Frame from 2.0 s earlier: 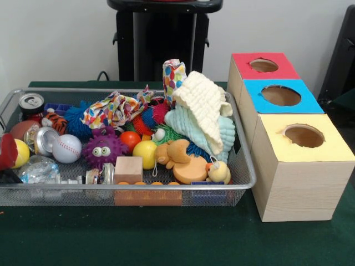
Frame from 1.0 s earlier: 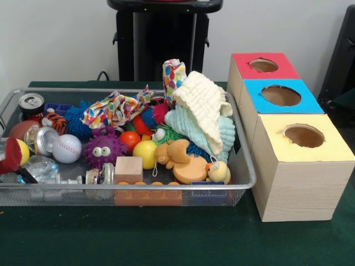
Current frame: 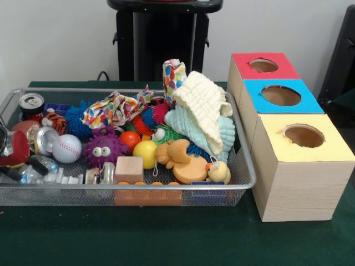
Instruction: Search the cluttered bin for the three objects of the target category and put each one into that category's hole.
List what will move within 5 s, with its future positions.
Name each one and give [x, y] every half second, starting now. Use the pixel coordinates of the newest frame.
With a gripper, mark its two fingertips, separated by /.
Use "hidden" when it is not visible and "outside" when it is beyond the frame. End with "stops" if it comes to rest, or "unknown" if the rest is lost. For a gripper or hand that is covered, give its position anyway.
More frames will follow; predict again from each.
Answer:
robot gripper: [19, 178]/[46, 172] [22, 176]/[48, 170] [21, 175]/[47, 169] [13, 178]/[39, 172] [8, 179]/[34, 171] [1, 168]/[25, 158] [2, 144]/[21, 132] [6, 119]/[22, 104] [13, 112]/[28, 96] [19, 118]/[36, 103] [23, 126]/[41, 110]

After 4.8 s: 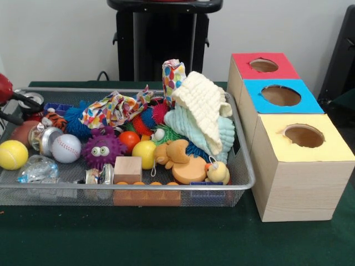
yellow tennis ball: [13, 155] [13, 155] [13, 155] [13, 155] [13, 155] [13, 155] [13, 155] [16, 152] [19, 149] [21, 148] [26, 138]
crushed clear bottle with blue label: [38, 170] [38, 170] [38, 170] [38, 170] [38, 170] [38, 170] [38, 170] [39, 170] [39, 170] [40, 170] [41, 162]
crushed silver and gold can: [46, 140] [46, 140] [46, 140] [46, 140] [46, 140] [46, 140] [46, 140] [47, 139] [48, 138] [49, 135] [54, 130]
brown toy football: [26, 134] [26, 134] [26, 134] [26, 134] [26, 134] [26, 134] [26, 134] [27, 131] [28, 130] [28, 129] [29, 119]
robot gripper: [22, 122]/[39, 108] [26, 131]/[44, 115] [26, 144]/[47, 127] [10, 162]/[34, 148] [1, 174]/[11, 161] [0, 175]/[8, 163] [0, 168]/[19, 157] [10, 165]/[31, 152] [19, 162]/[41, 148] [24, 163]/[46, 148] [34, 158]/[56, 145]

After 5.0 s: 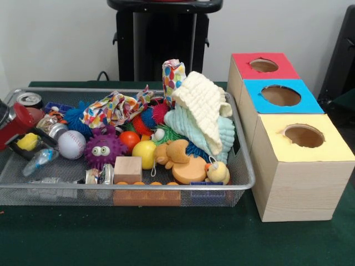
yellow tennis ball: [26, 138] [26, 138] [25, 140] [23, 143] [16, 149] [16, 149] [15, 149] [16, 148] [19, 147] [22, 146] [22, 146]
crushed clear bottle with blue label: [41, 162] [32, 175] [30, 176] [27, 177] [20, 181] [19, 180] [18, 180] [18, 180] [18, 179] [19, 177] [20, 173]
crushed silver and gold can: [54, 130] [54, 131] [55, 132] [54, 133] [48, 140] [48, 140] [48, 140] [49, 140] [51, 140] [53, 139] [54, 139]
white baseball: [72, 145] [75, 145] [74, 145] [72, 146] [65, 149] [65, 149] [65, 149] [66, 149] [68, 149] stops
brown toy football: [29, 119] [29, 116] [29, 117] [29, 120] [29, 126] [29, 126] [30, 126] [31, 126] [33, 126] [35, 126] [36, 126]
robot gripper: [34, 158]/[56, 145] [41, 161]/[60, 147] [40, 163]/[59, 148] [36, 165]/[57, 152] [19, 169]/[45, 163] [14, 169]/[41, 167] [13, 168]/[38, 168] [14, 167]/[35, 168] [18, 167]/[32, 167] [24, 165]/[30, 166] [27, 163]/[30, 164]

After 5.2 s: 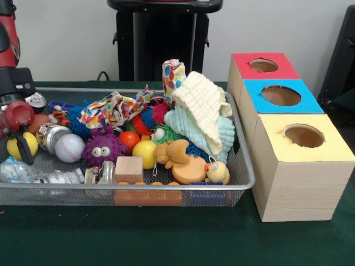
yellow tennis ball: [23, 146] [21, 144] [13, 142] [16, 146] stops
crushed clear bottle with blue label: [19, 172] [22, 163] [26, 160] [32, 168] stops
robot gripper: [27, 162]/[30, 163] [29, 159]/[33, 160] [27, 151]/[32, 150] [4, 116]/[5, 116] outside outside [0, 114]/[0, 114] [0, 115]/[0, 115] [0, 115]/[0, 115] [2, 113]/[5, 113] [22, 93]/[29, 94]

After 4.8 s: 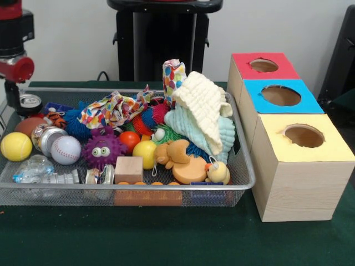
crushed clear bottle with blue label: [33, 170] [33, 170] [33, 170] [33, 170] [32, 170] [26, 176] [8, 176] [12, 178] stops
crushed silver and gold can: [49, 140] [49, 140] [49, 140] [49, 140] [51, 143] [48, 152] [32, 160] [38, 158] [42, 156] stops
white baseball: [65, 150] [65, 150] [65, 150] [65, 150] [66, 156] [68, 161] [69, 163] stops
robot gripper: [12, 106]/[17, 108] [38, 72]/[46, 74] [19, 83]/[24, 85] [28, 105]/[32, 106] [46, 124]/[51, 125] [49, 142]/[54, 144] [30, 146]/[35, 147] [11, 110]/[13, 112] [0, 89]/[0, 90] outside outside

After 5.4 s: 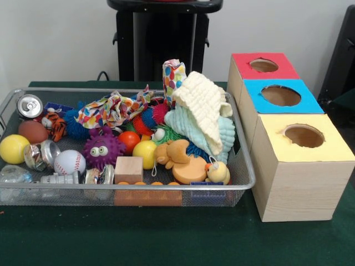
crushed clear bottle with blue label: [14, 179] [14, 179] [14, 179] [14, 180] [13, 181] [13, 181] [14, 180] [19, 174] [31, 166] [58, 152] [70, 147]
crushed silver and gold can: [42, 156] [42, 156] [42, 156] [42, 156] [42, 156] [42, 156] [43, 155] [48, 151] [62, 144] [84, 136] [100, 129]
crumpled polka-dot paper: [114, 109] [114, 109] [114, 109] [114, 109] [114, 109] [114, 109] [114, 109] [114, 109] [115, 109] [118, 107] [124, 103]
robot gripper: outside outside [0, 161]/[0, 163] [11, 178]/[19, 180] [9, 184]/[17, 187] [8, 185]/[16, 188] [11, 182]/[19, 185] [25, 177]/[31, 180] [48, 167]/[52, 169] [77, 154]/[81, 156] [92, 148]/[96, 150]

